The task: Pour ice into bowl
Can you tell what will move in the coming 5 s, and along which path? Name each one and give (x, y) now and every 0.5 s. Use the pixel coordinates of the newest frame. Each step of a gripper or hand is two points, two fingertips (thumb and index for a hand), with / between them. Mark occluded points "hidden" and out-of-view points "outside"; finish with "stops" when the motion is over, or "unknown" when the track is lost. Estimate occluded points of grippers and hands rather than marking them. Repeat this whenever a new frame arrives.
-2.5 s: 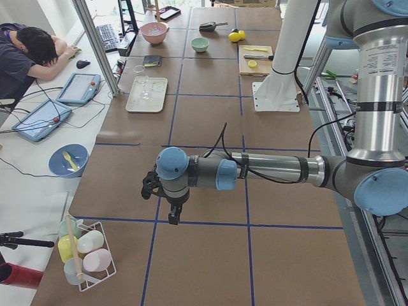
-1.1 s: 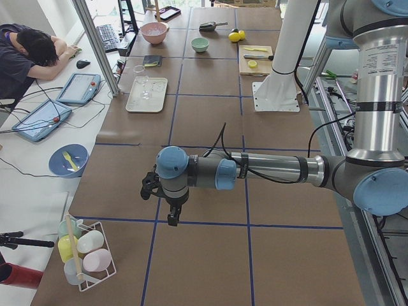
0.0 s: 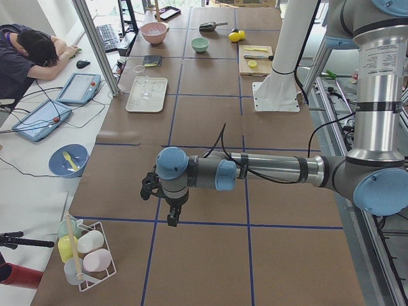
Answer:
green bowl: (200, 45) (200, 45) (200, 45) (200, 45) (201, 45) (200, 45) (198, 47) (196, 58) (197, 76) (199, 92) (202, 99)
robot's right gripper: (208, 5)/(206, 0) (206, 11)/(203, 7) (204, 25)/(202, 20) (201, 38)/(200, 33) (201, 43)/(200, 40) (199, 41)/(199, 41) (197, 42)/(197, 42) (196, 54)/(196, 54) (200, 72)/(200, 72) (200, 88)/(200, 88) (204, 93)/(204, 93)

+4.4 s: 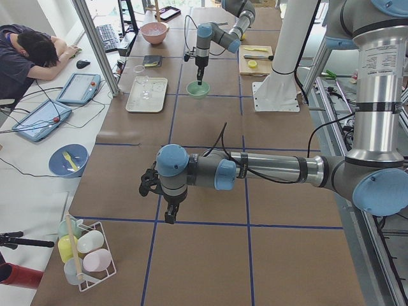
green bowl: (198, 90) (202, 98) stops
robot's left gripper: (173, 219)/(180, 196) (173, 219)/(180, 196) (173, 219)/(180, 197) (174, 219)/(181, 196) (170, 215)/(178, 193) (160, 206)/(170, 185) (138, 183)/(155, 167) (144, 172)/(158, 155) (157, 163)/(166, 147) (172, 164)/(179, 147) (181, 167)/(185, 151)
robot's right gripper: (200, 85)/(200, 85) (203, 93)/(203, 92) (203, 94)/(204, 92) (192, 82)/(195, 76) (186, 51)/(186, 44) (186, 23)/(183, 17) (195, 8)/(193, 3) (202, 6)/(201, 1) stops

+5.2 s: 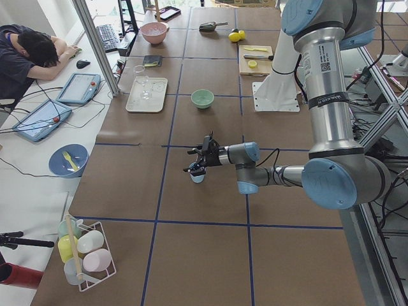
robot's left gripper: (183, 169)/(187, 154) (187, 174)/(191, 158) (189, 175)/(192, 160) (191, 177)/(194, 161) (193, 180)/(196, 164) (193, 182)/(196, 166) (193, 179)/(195, 163) (192, 180)/(194, 165) (192, 182)/(194, 167) stops

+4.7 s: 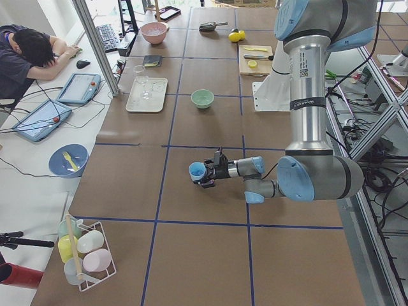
light blue cup: (198, 172) (198, 163) (198, 153) (197, 140) (194, 118) (193, 106) (192, 98) (191, 99) (192, 98) stops
robot's left gripper: (194, 182)/(196, 168) (193, 178)/(195, 167) (192, 167)/(196, 158) (192, 149)/(197, 143) (187, 123)/(193, 119) (186, 105)/(192, 104) (185, 98)/(191, 102) (185, 95)/(189, 103) (187, 94)/(190, 104) stops

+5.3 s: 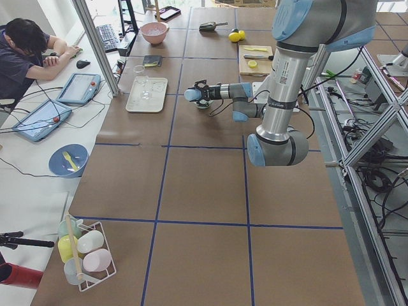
light blue cup: (193, 94) (189, 96) (185, 99) (182, 101) (182, 115) (183, 130) (182, 147) (182, 163) (188, 168) (191, 170) (193, 171)
hand on the right: (44, 62)/(49, 66) (46, 62)/(53, 67) (47, 62)/(57, 68) (49, 61)/(61, 69) (50, 61)/(60, 69) (51, 61)/(60, 69) (52, 60)/(60, 68) stops
robot's left gripper: (188, 89)/(189, 100) (188, 85)/(189, 97) (185, 85)/(188, 95) (175, 100)/(183, 106) (172, 115)/(180, 118) (178, 136)/(186, 131) (180, 158)/(185, 148) (178, 173)/(180, 162) (186, 177)/(188, 166) (189, 178)/(191, 167) (189, 180)/(191, 170)

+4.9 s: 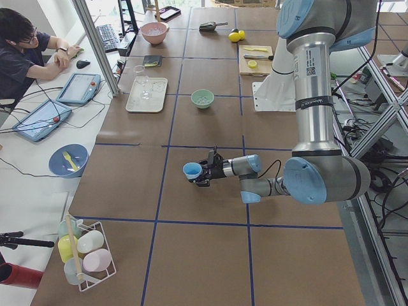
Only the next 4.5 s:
robot's left gripper: (189, 180)/(191, 169) (190, 181)/(193, 170) (191, 181)/(194, 167) (188, 178)/(191, 163) (186, 173)/(189, 157) (185, 164)/(192, 150) (171, 166)/(182, 155) (152, 171)/(166, 161) (139, 189)/(153, 175) (155, 211)/(162, 190)

